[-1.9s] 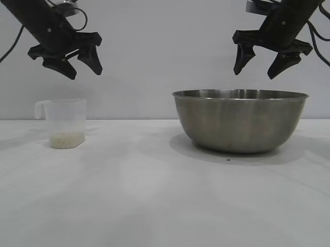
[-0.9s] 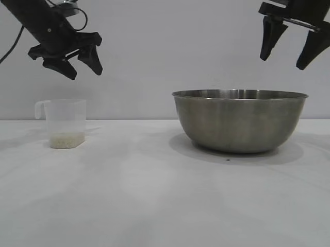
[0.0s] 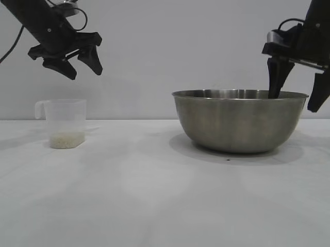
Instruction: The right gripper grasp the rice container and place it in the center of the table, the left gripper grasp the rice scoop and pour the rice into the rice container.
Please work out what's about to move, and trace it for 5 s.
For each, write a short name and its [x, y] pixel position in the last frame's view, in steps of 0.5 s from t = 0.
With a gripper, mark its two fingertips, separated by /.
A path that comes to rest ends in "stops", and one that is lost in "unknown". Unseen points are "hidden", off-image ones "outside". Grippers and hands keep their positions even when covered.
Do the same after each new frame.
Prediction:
stainless steel bowl: [240, 121] [240, 121] [224, 120] [207, 120] [200, 121] stops
right gripper: [272, 102]/[312, 111] [289, 105]/[299, 107] [273, 105]/[283, 106] [256, 105]/[266, 107] [237, 106]/[265, 118] [244, 88]/[280, 103] [250, 48]/[285, 63] outside outside outside outside

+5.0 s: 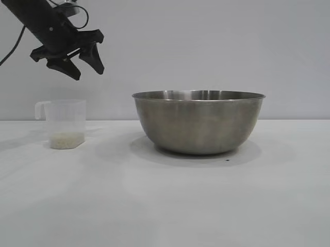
left gripper: [78, 80]/[102, 74] [81, 79]/[104, 71] [83, 78]/[106, 68] [85, 73]/[105, 56] [80, 77]/[101, 61] [55, 72]/[75, 63] [26, 65]/[46, 61] [22, 67]/[42, 63] [18, 68]/[39, 65] [18, 68]/[39, 65] [15, 63]/[36, 60]

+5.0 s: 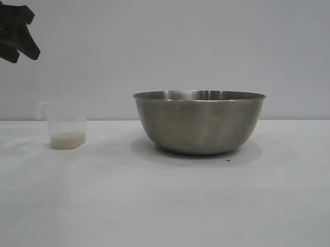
clear plastic measuring cup: [63, 123] [63, 123] [63, 123] [63, 123] [63, 123] [64, 124] [65, 124] [66, 125] [69, 125] [69, 124] [73, 117]
left gripper: [15, 62]/[36, 59] [10, 64]/[32, 63] [2, 68]/[25, 71] [0, 77]/[25, 77] [11, 117]/[6, 114] [21, 130]/[7, 124] [34, 130]/[21, 120] [47, 131]/[36, 115] [56, 128]/[46, 115] [60, 125]/[54, 115] [67, 110]/[66, 101]

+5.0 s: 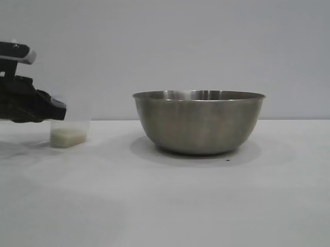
clear plastic measuring cup: [71, 121] [100, 60] [155, 41] [167, 61] [170, 70] [163, 47] [133, 43] [97, 69] [80, 96] [77, 112] [75, 123]
left gripper: [65, 115]/[63, 105] [91, 57]/[99, 43] [150, 16]/[162, 13] [188, 40]/[191, 34] [197, 54]/[202, 48] [180, 27]/[186, 22] [143, 30]/[144, 25] [107, 62]/[105, 57] [89, 88]/[88, 83] [83, 108]/[76, 99] [74, 127]/[58, 111]

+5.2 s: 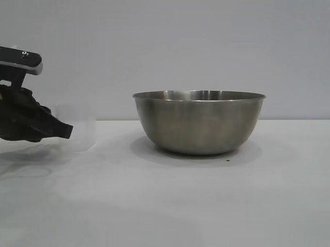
left gripper: [71, 133]/[53, 114] [59, 144]/[46, 126] [48, 64]/[47, 51] outside outside outside outside outside outside outside outside

